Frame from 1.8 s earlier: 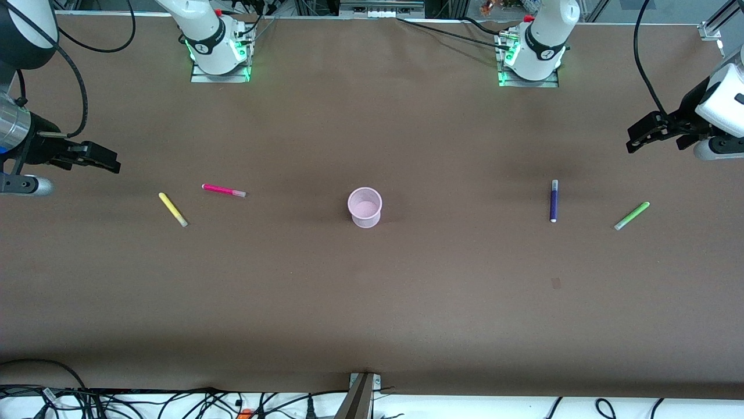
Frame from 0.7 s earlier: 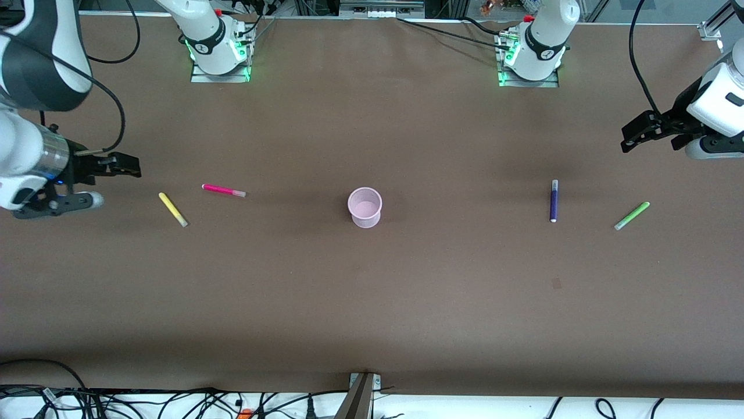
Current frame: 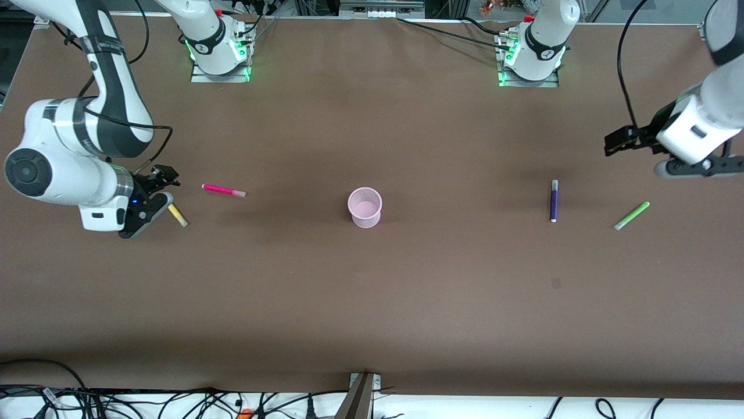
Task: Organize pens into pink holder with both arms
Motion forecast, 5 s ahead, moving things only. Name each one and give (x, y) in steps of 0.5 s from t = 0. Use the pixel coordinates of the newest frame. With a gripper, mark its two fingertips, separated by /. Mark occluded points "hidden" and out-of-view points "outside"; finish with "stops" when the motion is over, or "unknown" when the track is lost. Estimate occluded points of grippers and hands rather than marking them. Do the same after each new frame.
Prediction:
pink pen: (224, 191) (224, 191) (224, 191) (224, 191) (224, 191) (222, 195) (218, 201) (225, 201) (235, 203) (286, 193) (336, 197)
purple pen: (553, 201) (553, 201) (553, 201) (553, 201) (553, 201) (556, 203) (557, 205) (539, 210) (538, 218) (537, 223) (529, 223)
robot's left gripper: (606, 152)/(649, 150) (571, 194)/(606, 193) (553, 213)/(585, 218) (541, 208)/(570, 218) (545, 209)/(559, 214) (549, 212)/(554, 214) (549, 215)/(555, 218) (529, 217)/(533, 221) (522, 222)/(525, 228) (514, 225)/(515, 232) (504, 218)/(504, 225)
robot's right gripper: (149, 207)/(175, 183) (172, 211)/(194, 187) (195, 207)/(213, 183) (200, 205)/(217, 183) (203, 204)/(219, 183) (207, 205)/(220, 188) (211, 202)/(214, 198) (216, 203)/(219, 198) (224, 203)/(227, 198) (274, 189)/(277, 184) (333, 199)/(335, 195)

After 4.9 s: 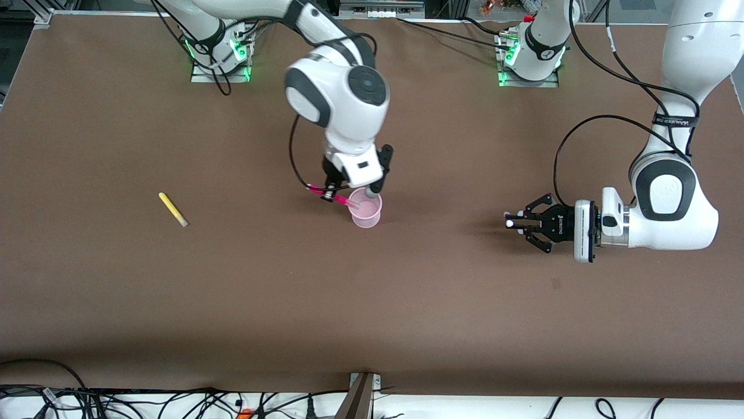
pink pen: (334, 197) (350, 200) (351, 200) (356, 200) (369, 203) stops
purple pen: (531, 223) (511, 219) (492, 214) (477, 209) (473, 209) (455, 214) (398, 221) (372, 214) (368, 210) stops
robot's left gripper: (506, 219)/(506, 226) (493, 217)/(493, 225) (467, 204)/(466, 211) (463, 203)/(462, 211) (462, 203)/(461, 211) (441, 212)/(440, 220) (369, 219)/(371, 226) (353, 216)/(356, 223) (353, 210)/(356, 216) (349, 197)/(360, 221) (358, 195)/(375, 227)
robot's right gripper: (326, 198)/(328, 193) (346, 202)/(347, 197) (348, 201)/(350, 197) (350, 201)/(352, 196) (338, 205)/(350, 184) (220, 193)/(255, 167) (101, 191)/(148, 176) (78, 194)/(120, 191) (86, 183)/(128, 183) stops

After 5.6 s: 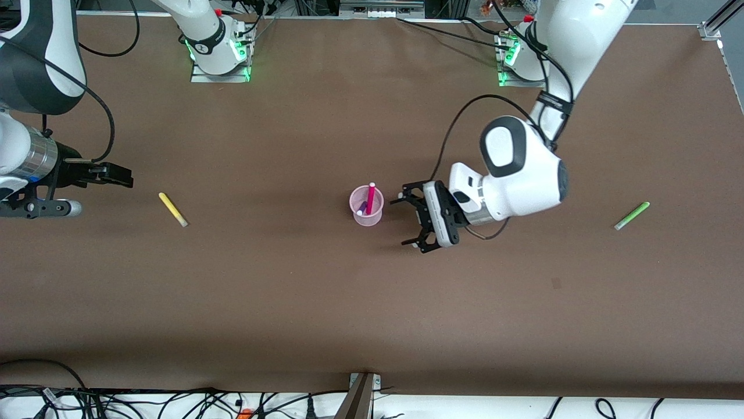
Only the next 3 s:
robot's left gripper: (392, 204)/(403, 240) (454, 198)/(463, 235) (529, 186)/(554, 218) (581, 157)/(622, 181) (625, 145)/(675, 157) (634, 145)/(684, 152) (634, 145)/(684, 152)

